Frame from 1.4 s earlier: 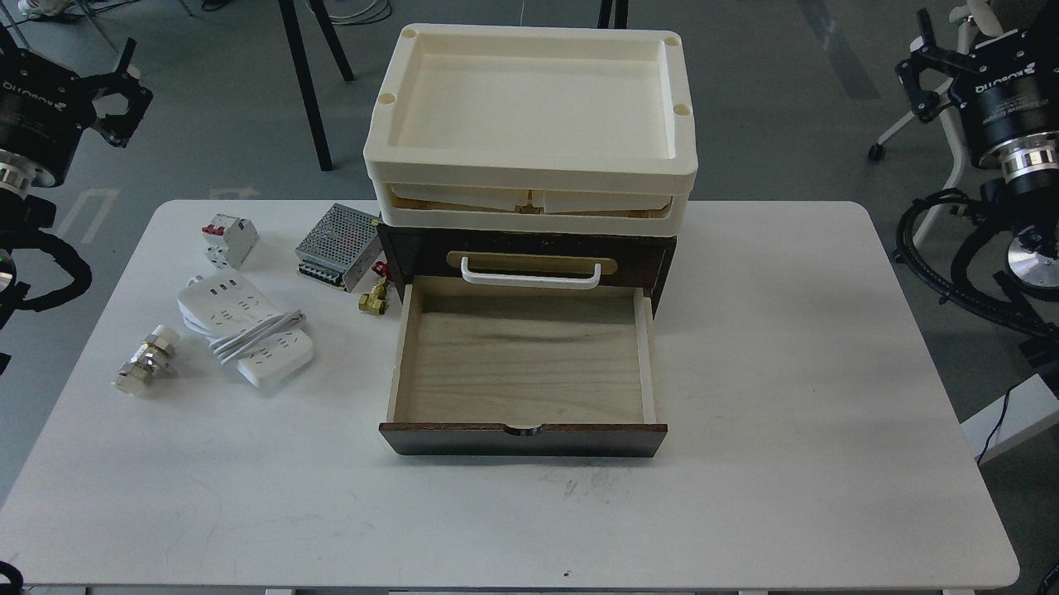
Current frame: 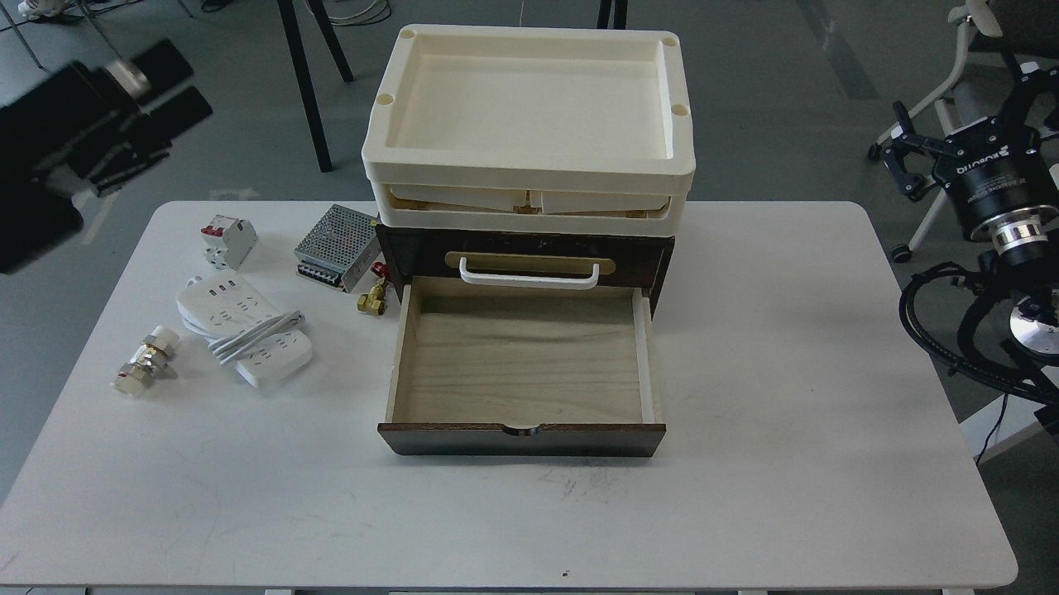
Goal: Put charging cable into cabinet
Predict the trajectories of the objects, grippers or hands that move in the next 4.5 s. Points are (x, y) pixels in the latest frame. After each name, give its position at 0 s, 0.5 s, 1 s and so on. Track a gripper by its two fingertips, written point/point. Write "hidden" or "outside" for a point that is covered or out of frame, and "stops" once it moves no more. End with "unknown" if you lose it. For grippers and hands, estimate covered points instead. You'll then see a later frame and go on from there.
white power strip with coiled cable: (245, 329) (245, 329) (245, 329) (245, 329) (314, 341) (409, 360) (480, 360) (484, 347) (458, 333) (472, 342)
robot's left gripper: (198, 75)/(211, 112) (299, 317)/(251, 283) (292, 321)/(253, 294) (268, 319)/(268, 319) (232, 325)/(232, 325) (361, 287)/(361, 287) (496, 339)/(496, 339) (488, 316)/(480, 320) (481, 282)/(454, 302) (433, 259)/(409, 284)
robot's right gripper: (1005, 55)/(906, 104) (1012, 76)/(911, 125) (1007, 88)/(908, 136) (1011, 116)/(916, 161) (1022, 121)/(926, 165) (1026, 123)/(930, 167) (1048, 133)/(951, 175) (1041, 141)/(946, 183) stops

